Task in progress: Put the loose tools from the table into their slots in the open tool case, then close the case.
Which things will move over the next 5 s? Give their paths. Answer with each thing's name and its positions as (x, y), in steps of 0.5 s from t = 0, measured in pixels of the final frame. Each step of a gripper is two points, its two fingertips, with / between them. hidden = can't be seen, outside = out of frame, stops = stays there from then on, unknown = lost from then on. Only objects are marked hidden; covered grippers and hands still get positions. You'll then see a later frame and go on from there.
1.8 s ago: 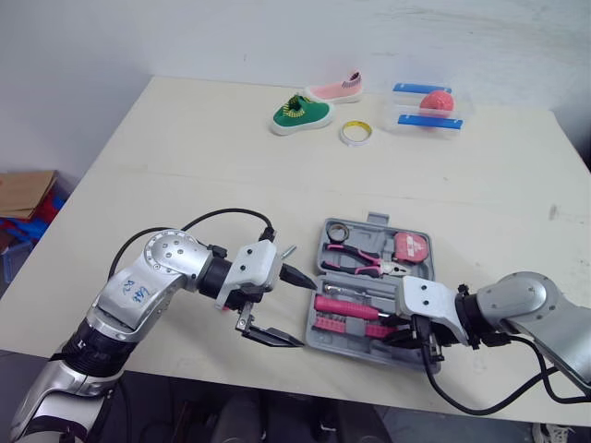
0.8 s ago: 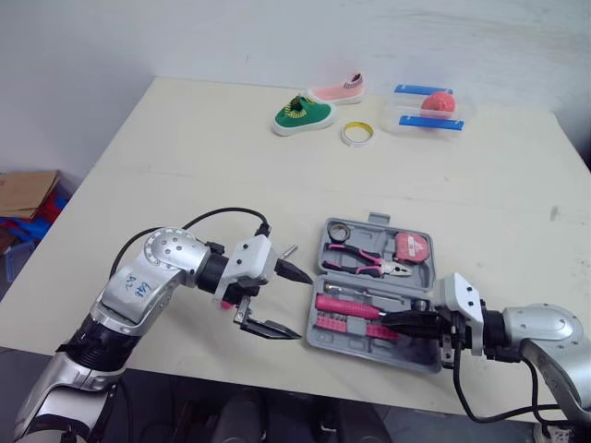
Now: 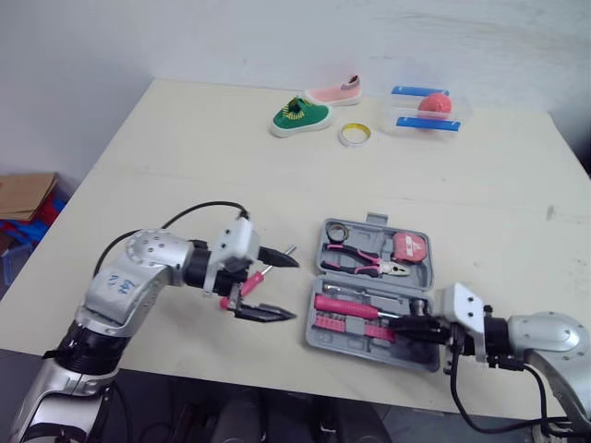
pink-handled screwdriver: (255, 280) (260, 280) (271, 274) (282, 268) (323, 297) (370, 339) (377, 348) (374, 349) stops
left gripper: (299, 266)/(296, 317) (194, 299)/(223, 325) (222, 286)/(242, 308) (249, 273)/(261, 291) (297, 287)/(300, 307) (343, 320)/(341, 342) (358, 320)/(356, 353) (360, 324)/(359, 356) (359, 337)/(357, 353) (347, 331)/(346, 337) (320, 295)/(319, 300)
right gripper: (388, 321)/(390, 328) (396, 252)/(386, 304) (390, 264)/(381, 317) (384, 276)/(375, 331) (405, 299)/(393, 353) (440, 322)/(423, 373) (447, 329)/(428, 380) (445, 329)/(427, 381) (443, 326)/(425, 379) (442, 319)/(428, 362) (443, 308)/(438, 325)

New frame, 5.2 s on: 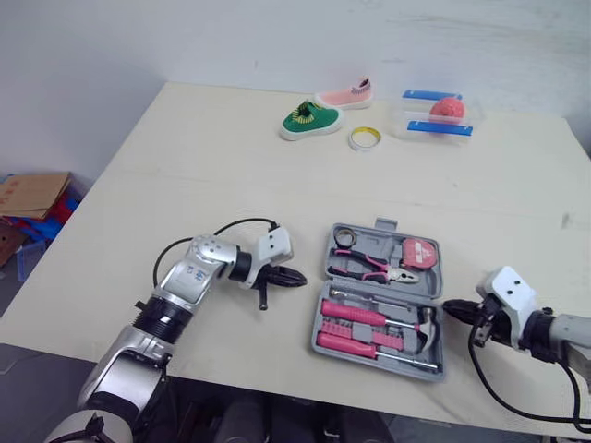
pink-handled hammer: (379, 319) (364, 313) (355, 310) (352, 309) (351, 309) (351, 307) (353, 308) (350, 288) (345, 264) (339, 270) hidden
pink-handled screwdriver: (373, 353) (361, 346) (352, 342) (349, 341) (347, 340) (348, 340) (352, 340) (348, 318) (341, 290) (330, 298) (326, 300)
gray tool case: (380, 301) (365, 295) (356, 291) (355, 290) (354, 290) (355, 289) (357, 289) (357, 265) (354, 236) (342, 261) (342, 280)
left gripper: (307, 279)/(307, 283) (313, 276)/(311, 282) (298, 262)/(303, 271) (280, 245)/(297, 258) (283, 239)/(299, 252) (309, 246)/(311, 253) (307, 246)/(307, 250) (306, 225)/(305, 230) (302, 201)/(302, 206) (266, 227)/(273, 240) (224, 237)/(234, 253)
right gripper: (443, 303)/(442, 307) (416, 289)/(418, 293) (417, 275)/(409, 283) (433, 262)/(410, 276) (430, 256)/(408, 269) (406, 257)/(402, 263) (405, 258)/(405, 262) (407, 239)/(407, 244) (407, 219)/(407, 224) (413, 247)/(402, 262) (415, 299)/(402, 321)

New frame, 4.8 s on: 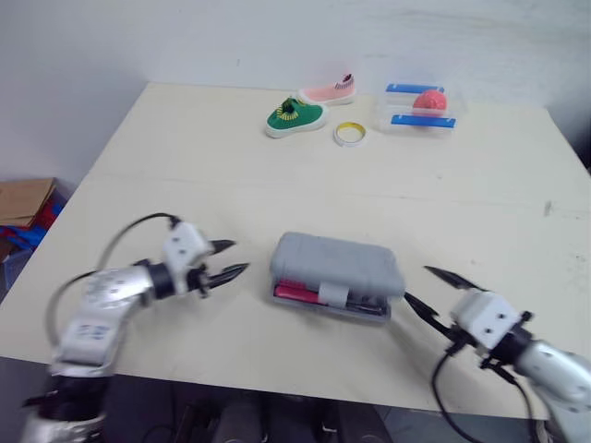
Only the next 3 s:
gray tool case: (336, 276) (348, 284) (356, 283) (363, 281) (364, 280) (358, 277) (351, 276)
left gripper: (236, 243)/(249, 264) (211, 231)/(216, 241) (268, 242)/(271, 250) (325, 253)/(325, 259) (362, 267)/(361, 273) (365, 271)/(364, 275) (360, 270)/(359, 274)
right gripper: (424, 267)/(403, 293) (405, 336)/(401, 353) (403, 328)/(400, 340) (401, 320)/(399, 327) (396, 312)/(394, 317) (383, 305)/(381, 310) (374, 301)/(372, 306)

